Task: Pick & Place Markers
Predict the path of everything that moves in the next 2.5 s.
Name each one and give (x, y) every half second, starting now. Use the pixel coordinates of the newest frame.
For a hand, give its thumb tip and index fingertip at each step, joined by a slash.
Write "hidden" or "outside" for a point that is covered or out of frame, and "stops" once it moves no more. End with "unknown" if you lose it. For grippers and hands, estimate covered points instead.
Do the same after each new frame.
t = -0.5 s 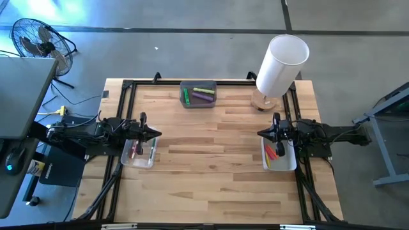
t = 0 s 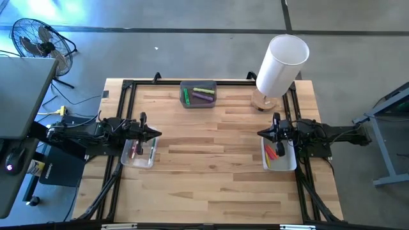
human hand: outside outside outside outside (0, 174)/(8, 167) (0, 159)/(7, 152)

